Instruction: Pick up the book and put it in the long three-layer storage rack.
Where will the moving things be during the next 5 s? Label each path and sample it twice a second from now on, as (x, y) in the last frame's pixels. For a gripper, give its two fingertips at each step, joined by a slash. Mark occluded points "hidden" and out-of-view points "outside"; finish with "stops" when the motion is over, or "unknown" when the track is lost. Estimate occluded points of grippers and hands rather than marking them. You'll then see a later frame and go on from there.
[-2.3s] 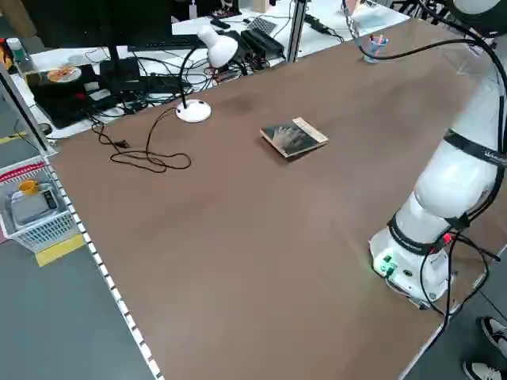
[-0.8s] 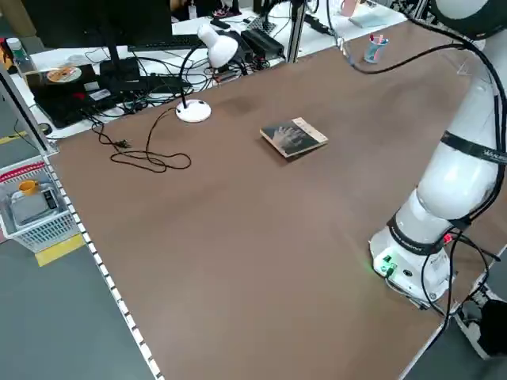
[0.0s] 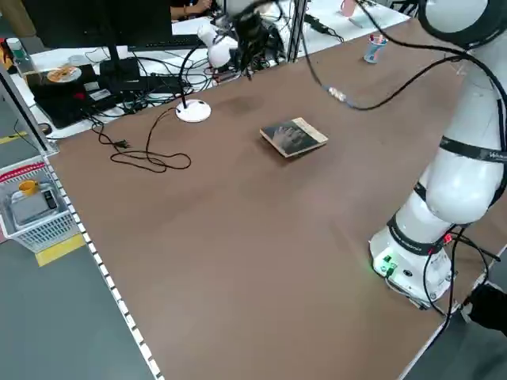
black two-finger gripper: (250, 80)/(279, 64) (252, 104)/(275, 84) (256, 121)/(275, 99) (259, 132)/(275, 110) (261, 137)/(275, 116) (261, 139)/(275, 118) (261, 140)/(275, 120) (262, 141)/(276, 122) (264, 142)/(277, 124) stops

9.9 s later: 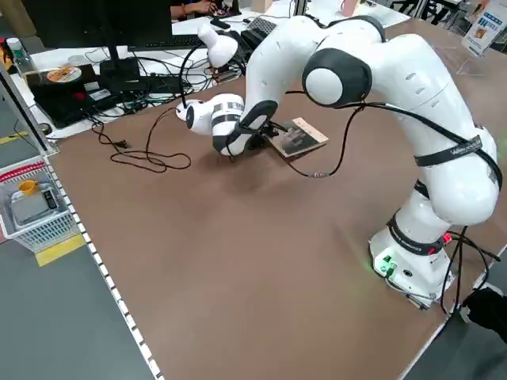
dark-covered book: (295, 137) (298, 134) (301, 131) (308, 121) (318, 106) hidden hidden hidden hidden hidden hidden
black two-finger gripper: (274, 138)/(278, 133) (278, 132)/(282, 128) (283, 127)/(286, 122) (288, 116)/(291, 112) (298, 97)/(301, 93) (316, 76)/(319, 71) (336, 63)/(339, 59) (356, 51)/(359, 46) (375, 43)/(377, 38) (394, 35)/(396, 30) (396, 36)/(399, 31)

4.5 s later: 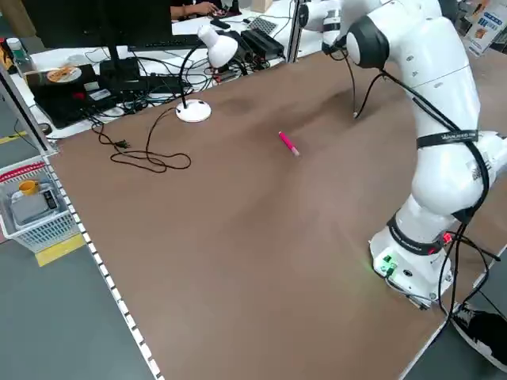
black two-finger gripper: (394, 35)/(396, 30) (396, 36)/(399, 31) (402, 38)/(404, 34) (408, 41)/(411, 36) (412, 42)/(415, 37) (414, 42)/(416, 37) stops

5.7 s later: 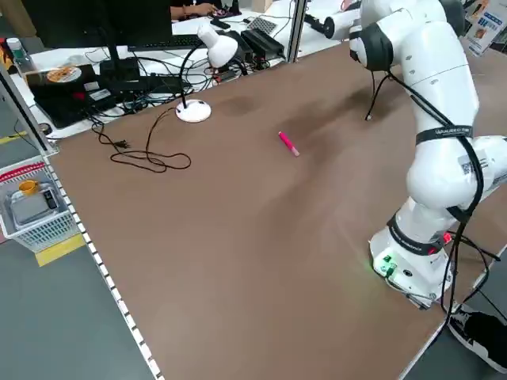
black two-finger gripper: (414, 48)/(420, 34) (414, 48)/(420, 34) (414, 48)/(419, 34) (414, 47)/(419, 33) (410, 42)/(416, 28) (406, 37)/(413, 22) (398, 32)/(407, 16) (375, 28)/(388, 12) (357, 27)/(375, 14) (339, 27)/(362, 17) (321, 26)/(349, 19)

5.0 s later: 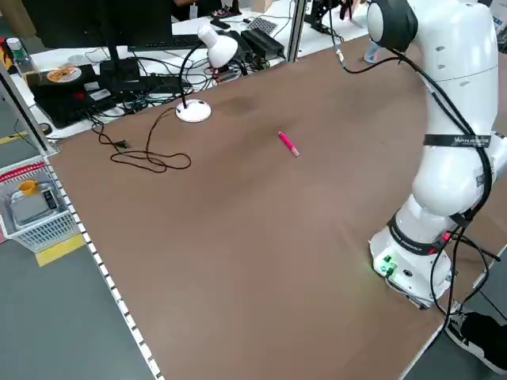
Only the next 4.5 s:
black two-finger gripper: (321, 26)/(349, 19) (300, 23)/(329, 20) (280, 25)/(310, 21) (272, 27)/(302, 24) (272, 29)/(301, 27) (272, 29)/(301, 28) (272, 29)/(301, 28) (273, 29)/(301, 28) (272, 31)/(301, 30) (271, 33)/(300, 31)

